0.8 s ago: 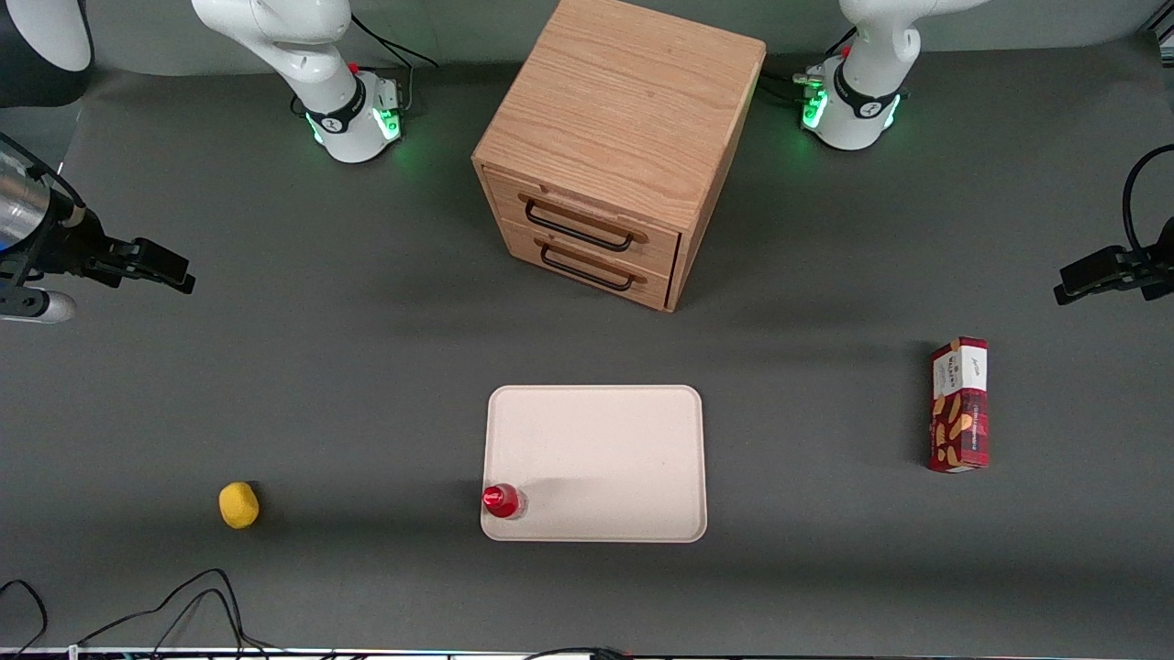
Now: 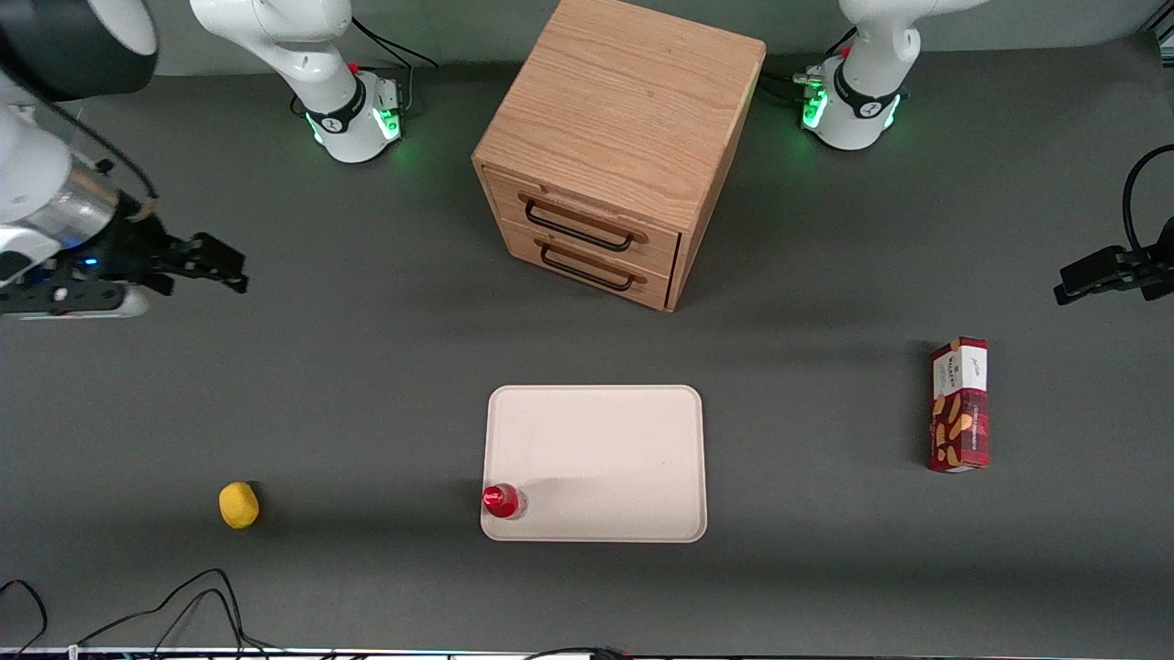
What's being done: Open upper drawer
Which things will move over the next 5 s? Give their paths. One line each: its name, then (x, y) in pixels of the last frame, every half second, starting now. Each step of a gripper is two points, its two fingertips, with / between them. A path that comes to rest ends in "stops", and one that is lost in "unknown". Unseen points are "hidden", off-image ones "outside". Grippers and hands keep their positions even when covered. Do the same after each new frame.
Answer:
upper wooden drawer with black handle: (614, 145) (614, 145) (614, 145) (614, 145) (614, 145) (614, 145) (614, 145) (613, 149) (603, 167) (593, 190) (583, 211)
gripper: (176, 289)/(244, 287) (349, 251)/(416, 225) (486, 224)/(541, 184) (512, 248)/(551, 198) (528, 272)/(557, 219) (539, 277)/(563, 224) (553, 284)/(576, 232) (555, 289)/(577, 237) (542, 309)/(565, 256) (532, 333)/(556, 280) (516, 358)/(542, 305)

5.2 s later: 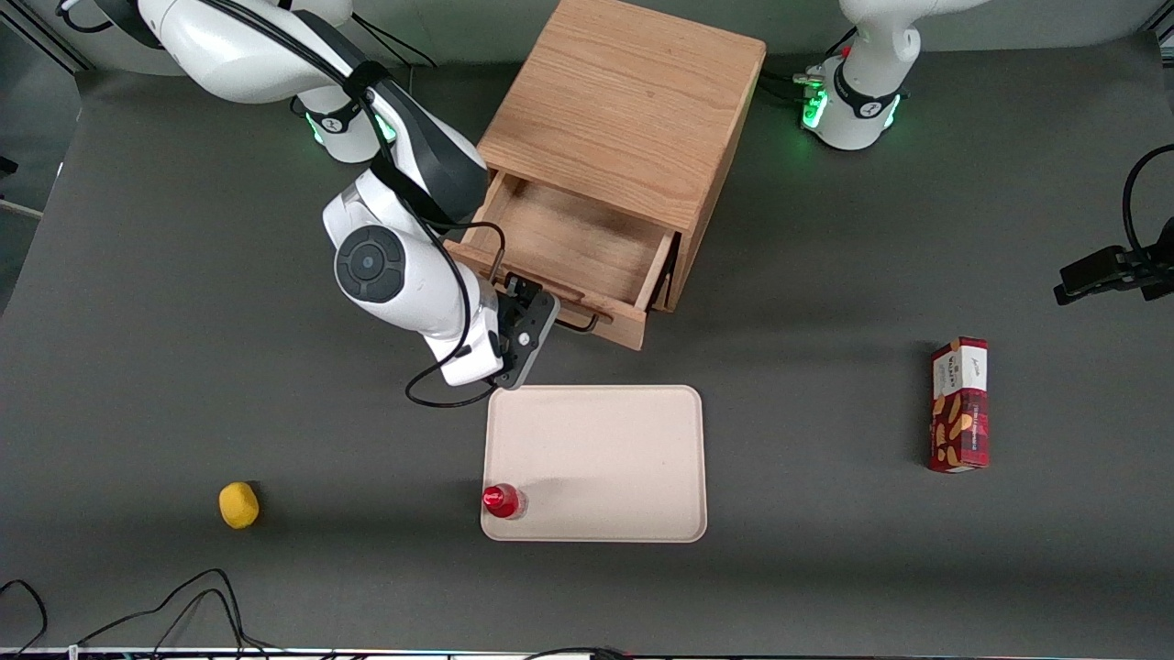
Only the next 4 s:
upper wooden drawer with black handle: (580, 218) (571, 237) (564, 254) (555, 271) stops
gripper: (512, 365)/(539, 312) (498, 386)/(527, 333) (484, 405)/(516, 353) (473, 422)/(507, 371) (465, 429)/(501, 378) (462, 432)/(500, 379) (391, 434)/(444, 380) (227, 336)/(294, 313) (184, 245)/(248, 253)

